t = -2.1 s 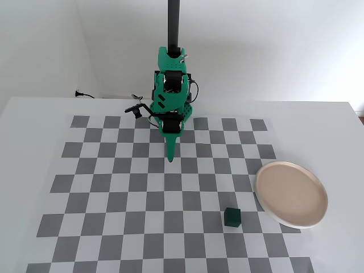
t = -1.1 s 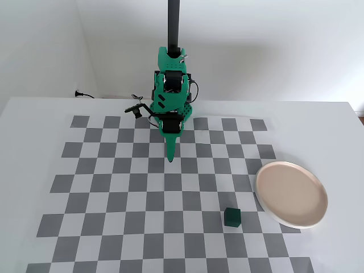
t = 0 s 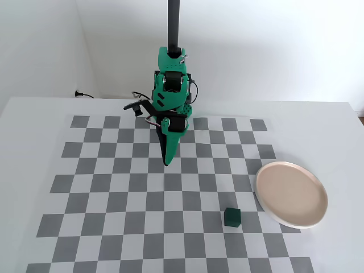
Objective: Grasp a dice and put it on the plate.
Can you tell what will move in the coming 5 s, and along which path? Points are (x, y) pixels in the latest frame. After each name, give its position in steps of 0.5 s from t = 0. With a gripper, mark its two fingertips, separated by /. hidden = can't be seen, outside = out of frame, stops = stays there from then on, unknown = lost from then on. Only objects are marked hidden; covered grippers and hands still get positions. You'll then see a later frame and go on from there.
gripper: (166, 166)/(166, 166) (168, 165)/(168, 165) (179, 167)/(179, 167) (189, 166)/(189, 166) (198, 172)/(198, 172) (219, 182)/(231, 178) (234, 199)/(249, 193) (232, 215)/(248, 209) (223, 218)/(242, 212) (226, 222)/(244, 216) (228, 218)/(245, 212)

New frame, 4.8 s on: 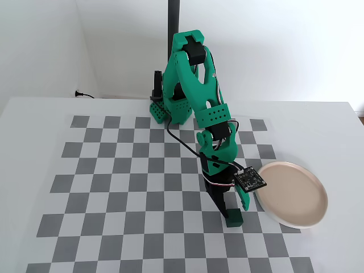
dark green dice: (234, 218) (234, 218) (235, 218) (253, 201) (271, 185) (290, 174) (303, 180) (302, 186) (283, 177) (271, 172) (271, 172)
gripper: (228, 218)/(245, 212) (226, 223)/(243, 217) (228, 223)/(238, 220) (236, 218)/(246, 214) (266, 197)/(274, 191) (285, 180)/(291, 174) (298, 189)/(304, 181) (297, 195)/(305, 187) (287, 194)/(296, 186) (294, 183)/(302, 177) (265, 168)/(265, 168)

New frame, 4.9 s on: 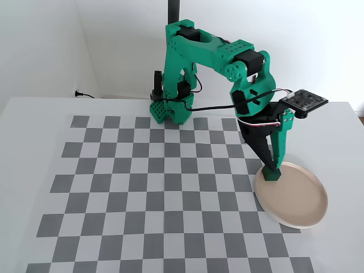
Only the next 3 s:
gripper: (275, 170)/(275, 170) (229, 156)/(229, 156) (192, 152)/(192, 152) (176, 148)/(176, 148) (171, 155)/(172, 155) stops

